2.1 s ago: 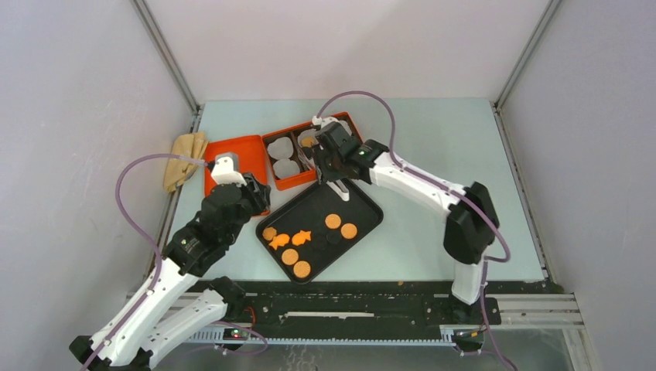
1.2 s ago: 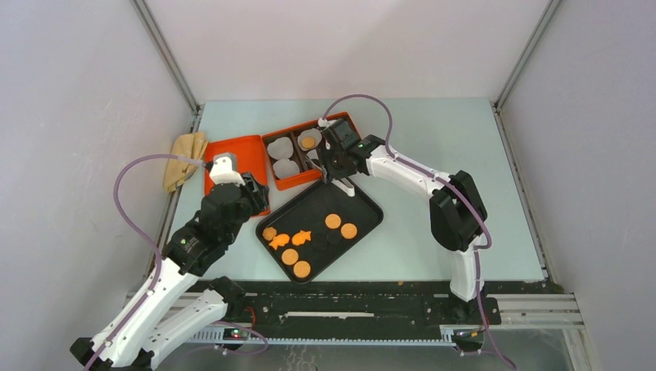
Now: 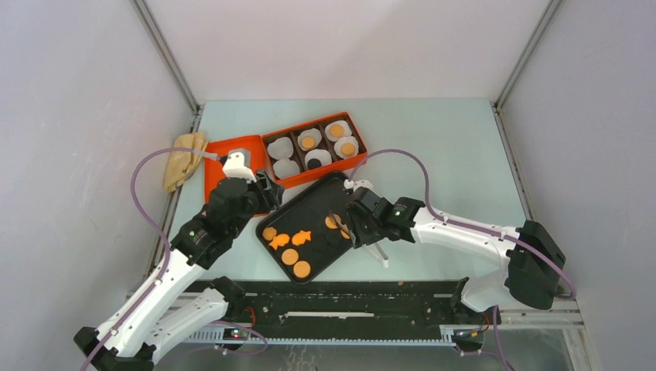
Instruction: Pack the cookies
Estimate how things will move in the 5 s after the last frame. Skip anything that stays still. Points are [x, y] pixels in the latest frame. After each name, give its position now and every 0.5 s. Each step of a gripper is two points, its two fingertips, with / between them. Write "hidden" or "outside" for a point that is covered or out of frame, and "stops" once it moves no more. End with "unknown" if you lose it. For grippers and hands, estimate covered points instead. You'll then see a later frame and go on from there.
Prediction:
metal tongs: [360, 239] [355, 245] [336, 212] [317, 178] [301, 154] [296, 160] [300, 160] [330, 183] [368, 239] [375, 249] [371, 255]
round orange cookie: [333, 220] [333, 220] [315, 187] [298, 159] [286, 141] [279, 148] stops
robot's left gripper: [269, 188]/[282, 186] [267, 187]/[280, 185] [264, 187]/[277, 185] [248, 186]/[262, 182] [242, 187]/[256, 183] [242, 187]/[256, 183] [240, 187]/[255, 183] [249, 186]/[263, 183] [258, 184]/[272, 181] stops
robot's right gripper: [353, 241]/[367, 235] [348, 249]/[362, 243] [331, 213]/[342, 208] [297, 161]/[307, 157] [298, 157]/[308, 154] [295, 164]/[305, 161] [295, 162]/[307, 157] [320, 185]/[335, 177] [362, 244]/[377, 236] [367, 257]/[383, 249] [367, 262]/[382, 254]

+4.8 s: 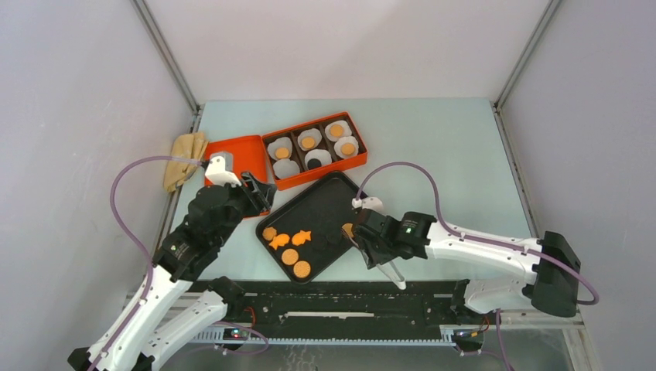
metal tongs: [374, 256] [367, 253] [341, 209] [301, 172] [304, 169] [320, 162] [335, 154] [375, 150] [416, 158] [418, 168] [427, 167]
round orange cookie: [348, 231] [346, 232] [321, 191] [283, 157] [286, 159] [287, 163] [288, 167] stops
robot's left gripper: [262, 188]/[275, 185] [262, 190]/[275, 188] [259, 190]/[273, 187] [249, 191]/[263, 187] [248, 191]/[262, 187] [251, 192]/[265, 188] [250, 191]/[265, 187] [265, 186]/[274, 183] [268, 185]/[277, 184] stops
robot's right gripper: [368, 261]/[383, 253] [361, 253]/[373, 247] [334, 205]/[345, 200] [296, 178]/[306, 173] [300, 176]/[309, 171] [300, 181]/[312, 175] [308, 174]/[318, 169] [388, 155]/[397, 154] [408, 158]/[415, 159] [418, 172]/[428, 173] [419, 164]/[437, 166]

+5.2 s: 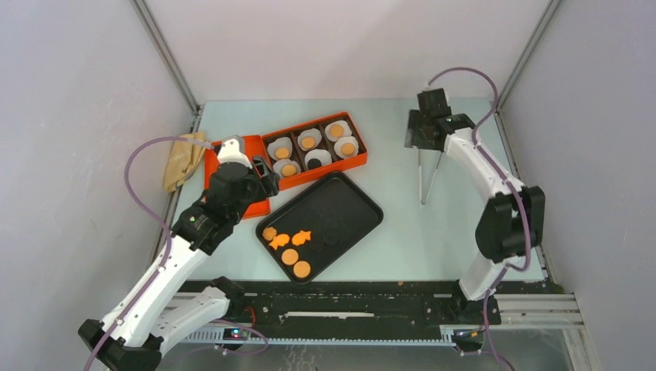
orange lid: [237, 179] [237, 179] [237, 179] [237, 179] [237, 179] [237, 179] [242, 188] [251, 200] [257, 203] stops
black baking tray: [320, 226] [320, 226] [320, 227] [324, 232] [344, 241] [351, 244] [351, 244] [352, 244] stops
robot's left gripper: [260, 179]/[276, 175] [210, 178]/[221, 166] [223, 188]/[233, 177] [228, 193]/[238, 182] [241, 199]/[241, 199] [247, 207]/[247, 207] [274, 208]/[274, 208] [308, 205]/[308, 205] [326, 176]/[326, 176] [270, 167]/[270, 167] [266, 187]/[266, 187]
robot's right gripper: [410, 145]/[429, 147] [288, 179]/[301, 171] [272, 199]/[282, 193] [277, 212]/[288, 206] [324, 207]/[335, 204] [320, 182]/[329, 179] [335, 185]/[345, 182] [336, 204]/[348, 201] [334, 210]/[346, 207] [305, 203]/[316, 200] [312, 200]/[316, 199]

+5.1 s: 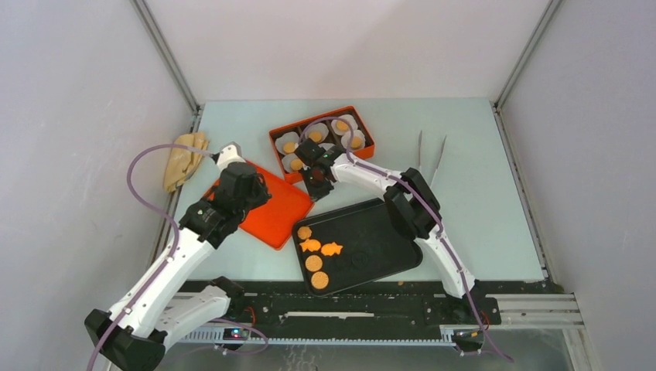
orange lid: [258, 204] [257, 202] [254, 199] [282, 185] [287, 186] [292, 187] [297, 187] [300, 185] [313, 162] [315, 177] [315, 175]
robot's left gripper: [266, 187]/[266, 187] [261, 187]/[261, 187] [262, 205]/[268, 202] [276, 226]/[291, 217] [276, 215]/[289, 204] [274, 215]/[284, 205] [274, 193]/[274, 193] [270, 193]/[270, 193] [284, 168]/[284, 168] [288, 178]/[288, 178] [291, 171]/[291, 171]
robot's right gripper: [314, 199]/[316, 199] [311, 199]/[311, 199] [305, 177]/[305, 177] [338, 161]/[338, 161] [342, 175]/[342, 175] [343, 190]/[343, 190] [345, 214]/[345, 214] [339, 201]/[355, 192] [318, 221]/[332, 204] [307, 213]/[321, 197] [302, 223]/[316, 205]

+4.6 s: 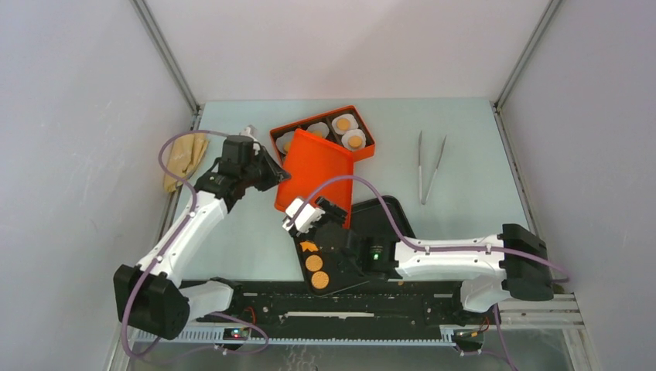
orange box with paper cups: [322, 145] [322, 145] [320, 141] [318, 136] [318, 135] [318, 135] [318, 136] [313, 152] [306, 172] [303, 181] [302, 182]
orange lid: [315, 177] [315, 175] [318, 169] [333, 157] [374, 133] [387, 127] [391, 126] [376, 128] [360, 131] [331, 136] [307, 155]
round orange cookie: [289, 147] [289, 147] [288, 142] [287, 137] hidden hidden hidden hidden hidden [269, 185] hidden
round orange cookie: hidden hidden hidden [293, 154] [293, 154] hidden hidden hidden [288, 190] [281, 202] hidden
round dark cookie: hidden hidden hidden hidden [318, 147] [318, 147] [318, 147] [317, 163] [311, 181] [306, 190] hidden
robot's left gripper: [288, 176]/[288, 176] [291, 169]/[291, 169] [286, 170]/[286, 170] [275, 139]/[287, 133] [286, 128]/[286, 128] [297, 137]/[297, 137] [301, 158]/[301, 158] [295, 175]/[295, 175] [281, 199]/[281, 199] [271, 194]/[271, 194] [261, 190]/[261, 190]
robot's right gripper: [305, 216]/[319, 200] [304, 220]/[318, 202] [314, 205]/[314, 205] [334, 172]/[336, 170] [383, 135]/[386, 135] [399, 136]/[401, 136] [412, 128]/[413, 129] [402, 124]/[403, 124] [392, 123]/[392, 124] [367, 113]/[367, 114] [318, 150]/[318, 151]

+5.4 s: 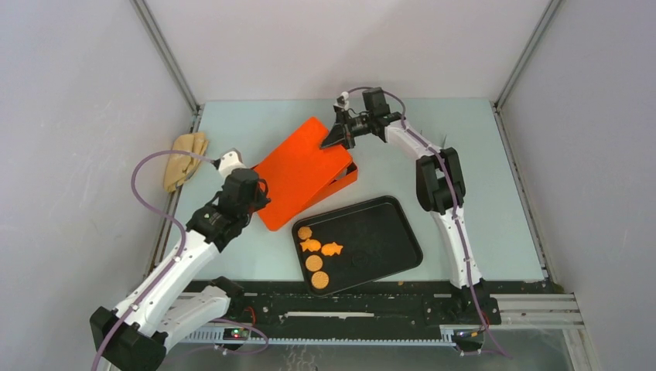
orange box with paper cups: [302, 182] [311, 175] [314, 174] [316, 172] [315, 173] [309, 178] [302, 182] stops
orange lid: [299, 173] [307, 163] [314, 165] [316, 164] [315, 166] [309, 171] [302, 176] stops
robot's left gripper: [261, 191]/[261, 191] [266, 192]/[266, 192] [285, 199]/[285, 199] [295, 186]/[295, 186] [299, 184]/[299, 184] [300, 182]/[300, 182] [301, 181]/[301, 181] [303, 181]/[303, 181] [302, 182]/[302, 182] [250, 189]/[250, 189] [245, 217]/[245, 217]
robot's right gripper: [322, 147]/[322, 148] [336, 144]/[336, 145] [342, 144]/[342, 146] [357, 135]/[361, 147] [371, 120]/[374, 123] [360, 164]/[361, 164] [361, 183]/[361, 183] [355, 151]/[355, 151] [350, 177]/[350, 177] stops

